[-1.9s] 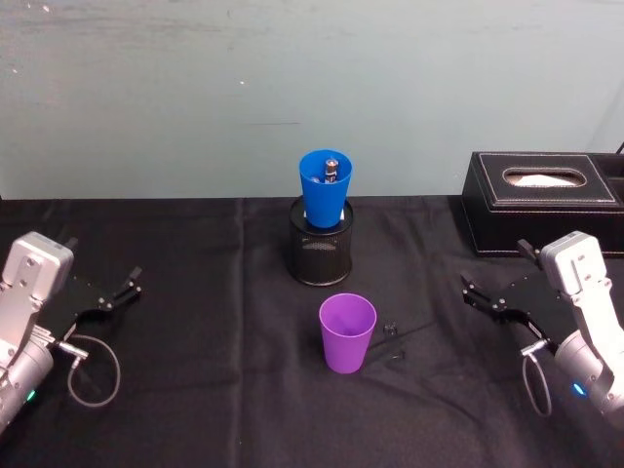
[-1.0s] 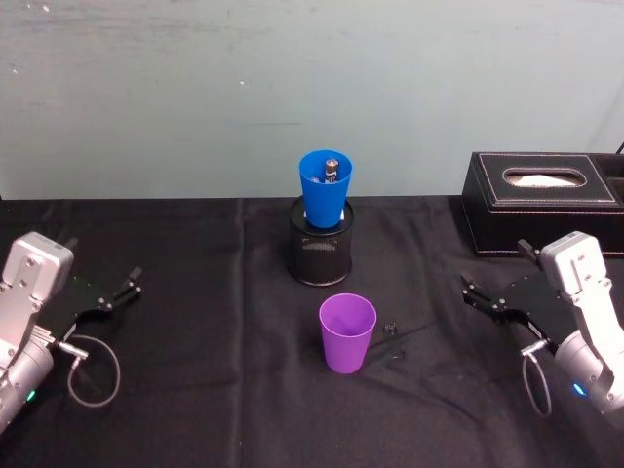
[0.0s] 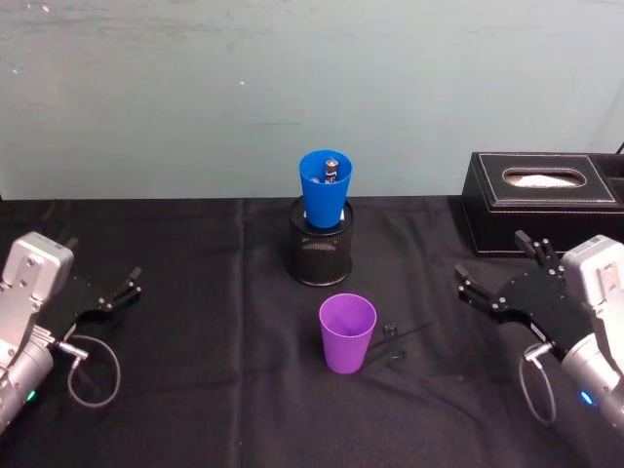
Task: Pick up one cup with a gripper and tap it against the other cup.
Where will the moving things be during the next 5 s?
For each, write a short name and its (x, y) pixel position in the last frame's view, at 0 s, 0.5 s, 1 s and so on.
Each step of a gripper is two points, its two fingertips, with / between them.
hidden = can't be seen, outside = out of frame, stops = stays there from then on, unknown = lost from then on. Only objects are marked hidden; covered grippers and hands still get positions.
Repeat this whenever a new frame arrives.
purple cup: (347, 331) (347, 331) (347, 331) (347, 331) (347, 331) (347, 331) (347, 329) (348, 325) (350, 286) (343, 249) (341, 248)
robot's right gripper: (460, 271)/(516, 238) (415, 331)/(466, 293) (367, 358)/(412, 316) (346, 348)/(389, 307) (331, 345)/(373, 304) (323, 340)/(365, 300) (324, 339)/(364, 300) (327, 333)/(359, 303) (330, 287)/(362, 258) (322, 248)/(353, 218) (320, 247)/(351, 216)

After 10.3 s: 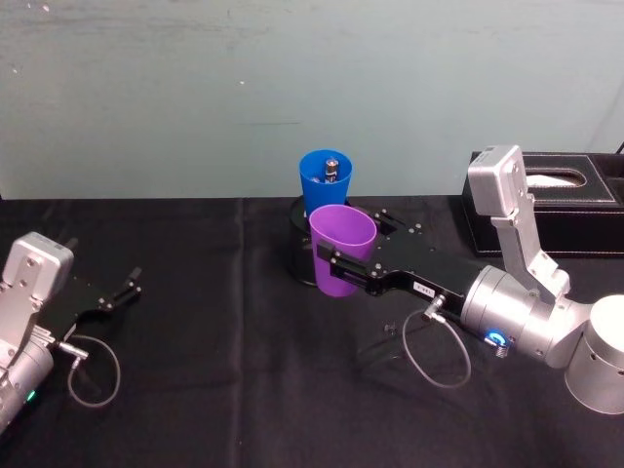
purple cup: (342, 249) (342, 249) (342, 249) (342, 249) (339, 244) (334, 226) (328, 207) (332, 188) (335, 176) stops
blue cup: (325, 187) (325, 187) (325, 187) (325, 187) (325, 187) (325, 187) (325, 184) (328, 177) (330, 171) stops
robot's right gripper: (321, 248)/(352, 217) (321, 248)/(352, 217) (321, 248)/(352, 217) (321, 248)/(352, 217) (318, 244)/(350, 215) (314, 222)/(345, 196) (306, 203)/(338, 178) (311, 182)/(344, 158) (315, 170)/(348, 147) stops

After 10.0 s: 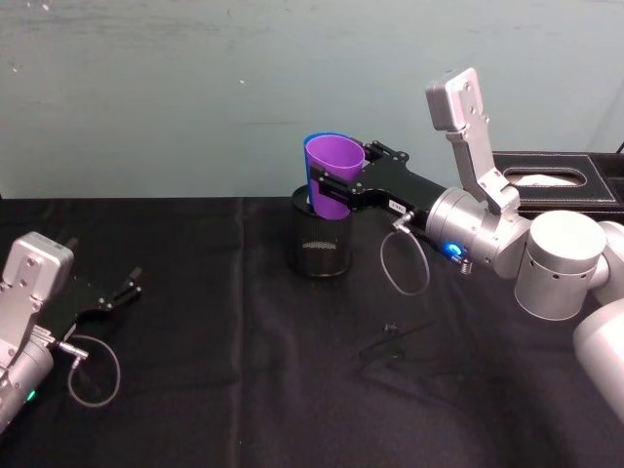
purple cup: (333, 175) (333, 175) (333, 175) (333, 175) (333, 175) (333, 175) (333, 175) (333, 175) (336, 207) (339, 248) (342, 282)
blue cup: (329, 171) (329, 171) (329, 171) (329, 171) (329, 171) (329, 171) (329, 171) (329, 171) (328, 176) (327, 183) (327, 186)
robot's right gripper: (314, 171)/(347, 148) (314, 171)/(347, 148) (314, 170)/(347, 148) (314, 171)/(347, 148) (314, 171)/(347, 148) (314, 171)/(347, 148) (314, 171)/(347, 148) (314, 171)/(347, 148) (304, 182)/(338, 157) (306, 240)/(340, 211) (330, 291)/(365, 262)

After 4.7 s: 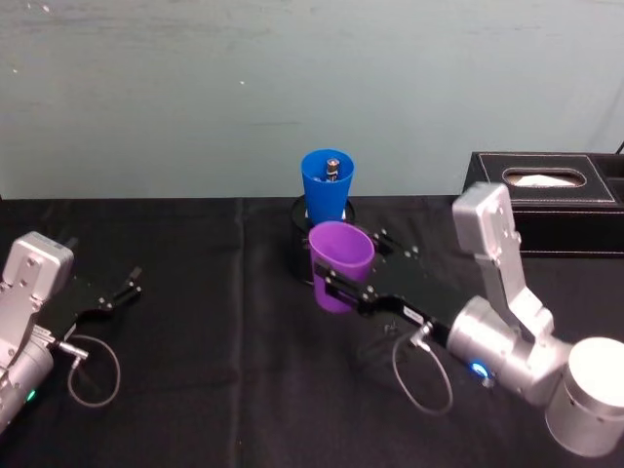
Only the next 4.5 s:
purple cup: (340, 264) (343, 294) (345, 324) (349, 323) (353, 327) (355, 331) (356, 333) stops
robot's right gripper: (319, 265)/(353, 236) (328, 307)/(363, 279) (324, 325)/(359, 297) (328, 324)/(363, 296) (332, 327)/(367, 300) (335, 330)/(370, 304) (335, 330)/(370, 304) (328, 329)/(376, 294) (381, 249)/(439, 223) (430, 265)/(490, 251)

